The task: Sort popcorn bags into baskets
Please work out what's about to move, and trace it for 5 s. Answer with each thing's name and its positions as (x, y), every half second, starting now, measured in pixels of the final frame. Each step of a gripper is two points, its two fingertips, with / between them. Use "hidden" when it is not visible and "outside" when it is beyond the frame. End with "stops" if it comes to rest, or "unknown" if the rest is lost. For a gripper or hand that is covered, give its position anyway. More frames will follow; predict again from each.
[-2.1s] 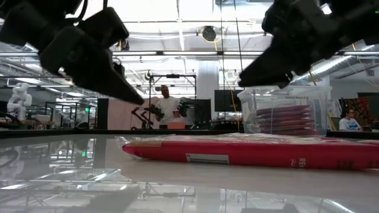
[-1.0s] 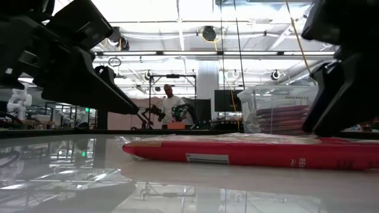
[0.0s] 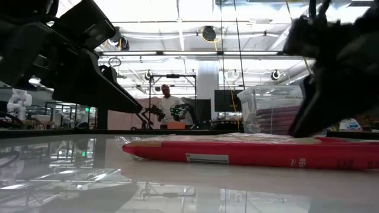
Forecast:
red popcorn bag: (261, 142) (261, 142) (261, 142) (258, 139) (253, 133) (249, 128) (245, 125) (242, 122) (225, 113) (209, 103) (199, 97)
robot's left gripper: (141, 109)/(135, 109) (144, 109)/(138, 111) (145, 110)/(140, 112) (146, 110)/(140, 112) (152, 100)/(147, 103) (172, 79)/(168, 82) (197, 96)/(197, 108) (228, 90)/(230, 100) (228, 94)/(228, 95) (207, 53)/(207, 53) (188, 54)/(188, 54)
robot's right gripper: (296, 132)/(292, 131) (276, 127)/(277, 126) (292, 126)/(286, 122) (286, 154)/(284, 147) (277, 133)/(277, 133) (267, 107)/(267, 107) (261, 102)/(261, 102) (256, 96)/(256, 96) (254, 69)/(254, 69) (251, 40)/(252, 46) (230, 68)/(235, 71)

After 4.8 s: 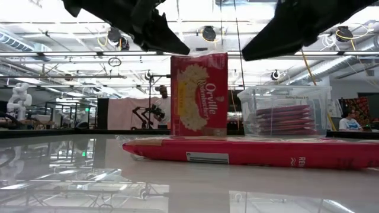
red popcorn bag: (199, 98) (198, 96) (197, 92) (195, 86) (191, 81) (166, 55) (155, 32) (163, 12) (176, 10) (186, 6) (194, 16)
robot's left gripper: (189, 51)/(189, 51) (188, 54)/(188, 54) (184, 24)/(184, 20) (191, 42)/(189, 30) (191, 49)/(191, 48) (159, 32)/(159, 31) (137, 15)/(137, 14) outside outside outside outside
robot's right gripper: (243, 53)/(245, 58) (212, 81)/(217, 84) (214, 76)/(214, 77) (212, 69)/(212, 70) (209, 66)/(210, 67) (219, 72)/(220, 76) (208, 60)/(211, 65) (198, 29)/(198, 35) (197, 17)/(197, 27) (198, 17)/(198, 20) (198, 28)/(198, 28)

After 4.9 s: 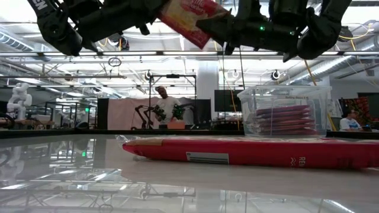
red popcorn bag: (191, 15) (207, 23) (233, 40) (259, 62) (271, 78) (274, 88) (276, 96) (276, 99) (278, 102) (280, 107) (280, 107)
robot's left gripper: outside (164, 20)/(166, 11) (164, 46)/(165, 39) (165, 50)/(165, 43) (165, 52)/(165, 46) (165, 50)/(165, 44) (165, 50)/(165, 44) (164, 41)/(163, 33) (164, 38)/(163, 30) (162, 34)/(159, 25) (139, 31)/(125, 18)
robot's right gripper: (197, 25)/(197, 26) (220, 29)/(220, 30) (247, 38)/(247, 38) (270, 62)/(270, 62) (280, 73)/(281, 73) (282, 86)/(283, 86) (285, 89)/(289, 89) (284, 93)/(289, 91) (279, 86)/(287, 81) (249, 54)/(254, 59) (237, 23)/(235, 37)

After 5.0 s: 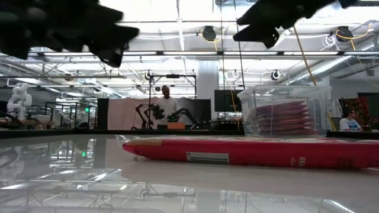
red popcorn bag: (255, 152) (255, 152) (233, 150) (211, 148) (204, 146) (218, 145) (221, 142) (210, 126) (201, 114) (194, 104) (188, 99)
robot's left gripper: (139, 31)/(125, 18) (146, 66)/(117, 52) (186, 142)/(182, 145) (182, 101)/(182, 101) (148, 143)/(145, 143) (158, 144)/(156, 144) (163, 141)/(161, 141) (174, 89)/(174, 87) (176, 102)/(179, 90) (182, 97)/(182, 96) (178, 90)/(177, 90)
robot's right gripper: (237, 23)/(235, 37) (242, 41)/(237, 60) (243, 42)/(237, 62) (248, 85)/(250, 100) (223, 114)/(229, 123) (229, 135)/(238, 148) (242, 143)/(242, 144) (231, 101)/(231, 101) (224, 78)/(224, 78) (220, 69)/(220, 69) (215, 43)/(218, 51)

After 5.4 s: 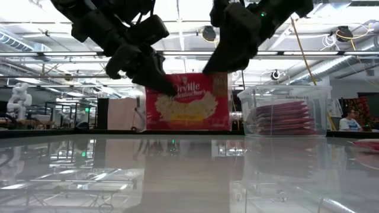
red popcorn bag: (187, 102) (186, 103) (192, 107) (223, 75) (259, 34) (270, 67) (275, 84) (277, 96) (279, 103) stops
robot's left gripper: (176, 92)/(175, 93) (175, 93)/(174, 94) (173, 97)/(171, 97) (169, 99)/(171, 103) (177, 94)/(179, 94) (179, 91)/(180, 90) (179, 88)/(179, 87) stops
robot's right gripper: (205, 73)/(208, 79) (207, 86)/(208, 87) (211, 94)/(211, 94) (248, 60)/(248, 60) (273, 23)/(273, 23) (280, 52)/(280, 52) (283, 70)/(283, 70) (281, 75)/(282, 76) (272, 76)/(275, 77) (278, 97)/(279, 97) (272, 100)/(274, 100)

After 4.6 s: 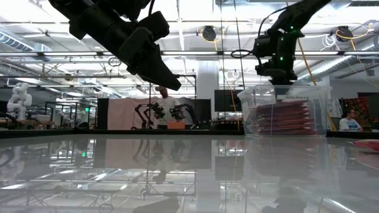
red popcorn bag: (373, 145) (373, 145) (373, 145) (373, 145) (373, 145) (373, 145) (362, 142) (348, 139) (302, 126) (267, 115) (258, 112)
robot's left gripper: (179, 88)/(179, 87) (178, 88)/(179, 86) (177, 86)/(177, 83) (171, 79)/(168, 73) (170, 65)/(167, 55) (176, 74)/(175, 65) (182, 78)/(183, 70) (191, 81)/(193, 79) (195, 86)/(200, 82) (215, 106)/(225, 88) (242, 113)/(243, 110)
robot's right gripper: (278, 100)/(279, 100) (271, 97)/(272, 96) (260, 59)/(261, 61) (295, 45)/(292, 50) (353, 84)/(330, 98) outside/(347, 122) outside/(353, 152) (312, 128)/(312, 128) (253, 101)/(253, 101) (244, 85)/(244, 85) (244, 82)/(244, 82)

